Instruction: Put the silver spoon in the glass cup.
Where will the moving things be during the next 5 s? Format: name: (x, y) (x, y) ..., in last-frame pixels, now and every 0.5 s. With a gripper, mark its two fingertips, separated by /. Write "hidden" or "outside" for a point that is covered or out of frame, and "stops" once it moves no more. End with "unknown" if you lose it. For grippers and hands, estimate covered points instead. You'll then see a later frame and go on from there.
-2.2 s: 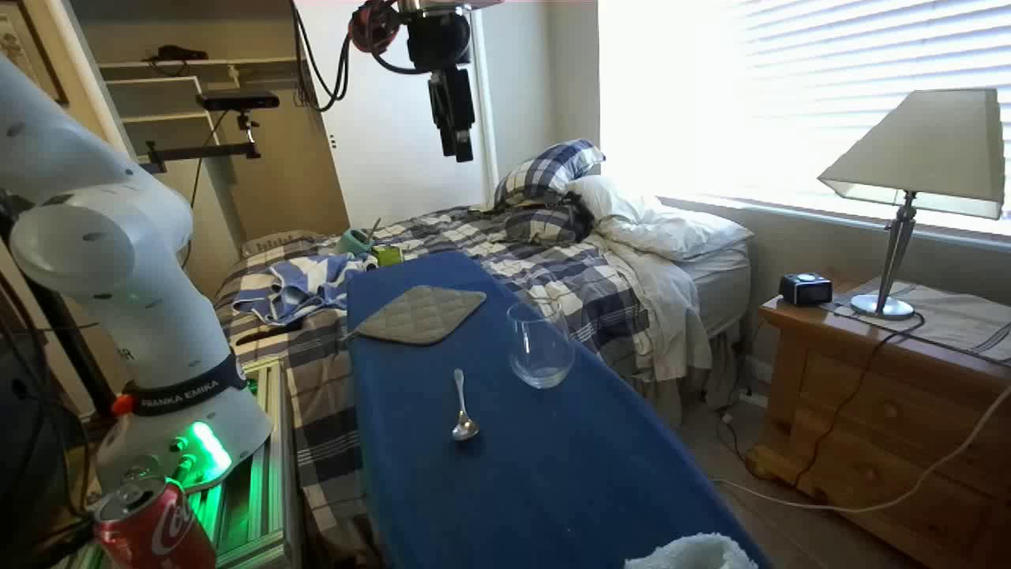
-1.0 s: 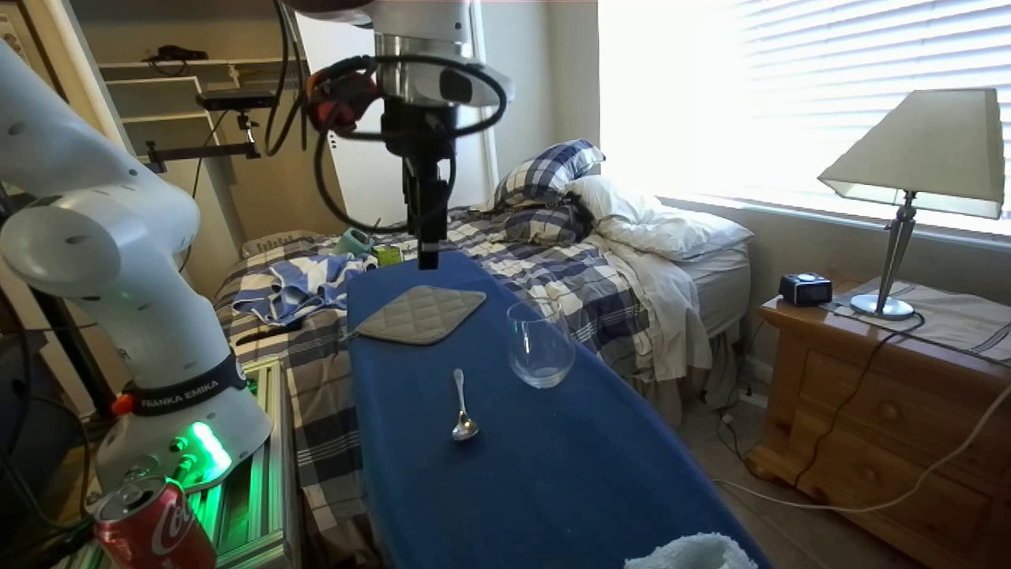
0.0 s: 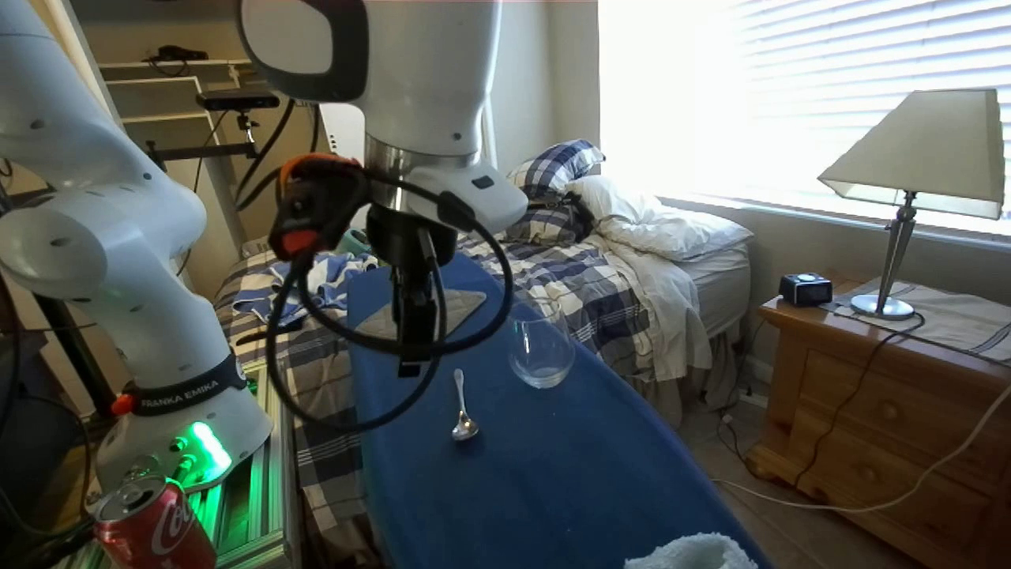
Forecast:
silver spoon: (463, 411) (463, 411) (463, 411) (463, 411) hidden hidden hidden hidden (461, 266) (463, 231) (469, 219)
gripper: (406, 372)/(400, 317) (410, 437)/(401, 370) (449, 455)/(434, 386) (460, 456)/(448, 407) (456, 451)/(453, 438) (457, 441)/(456, 437) (453, 415)/(453, 413) (451, 362)/(450, 360) (446, 303)/(445, 301) (446, 223)/(446, 221) (447, 179)/(448, 178)

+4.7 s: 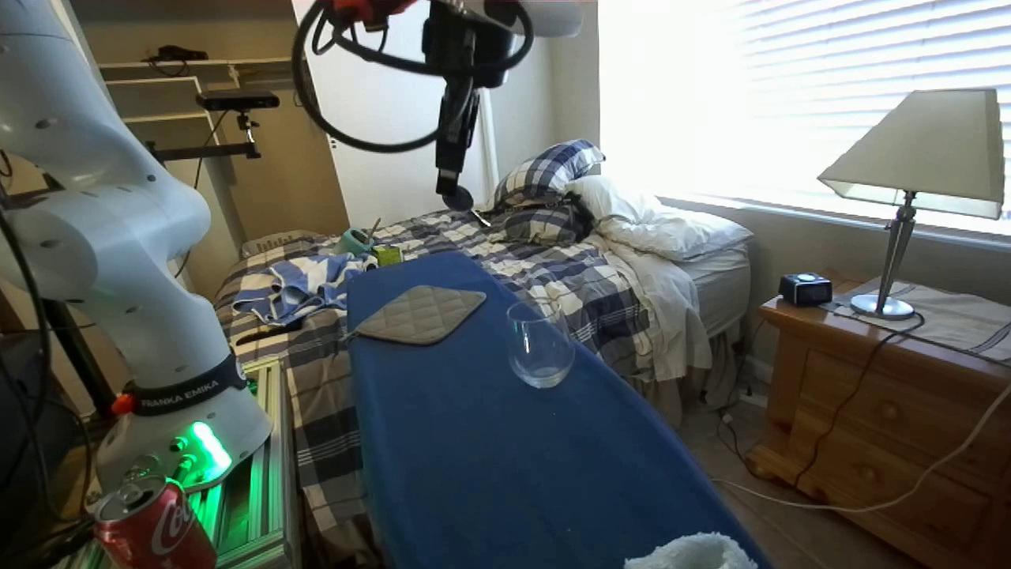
silver spoon: (464, 204) (473, 231) (482, 259) (491, 285) (510, 296) (529, 307) (542, 315) (542, 319) (538, 323) (519, 329) (510, 332)
gripper: (444, 195)/(444, 194) (449, 181)/(450, 179) (451, 223)/(453, 222) (464, 255)/(466, 254) (485, 265)/(487, 264) (506, 281)/(508, 280) (527, 290)/(528, 289) (525, 293)/(526, 292) (532, 297)/(535, 295) (535, 297)/(541, 291) (541, 287)/(557, 272)

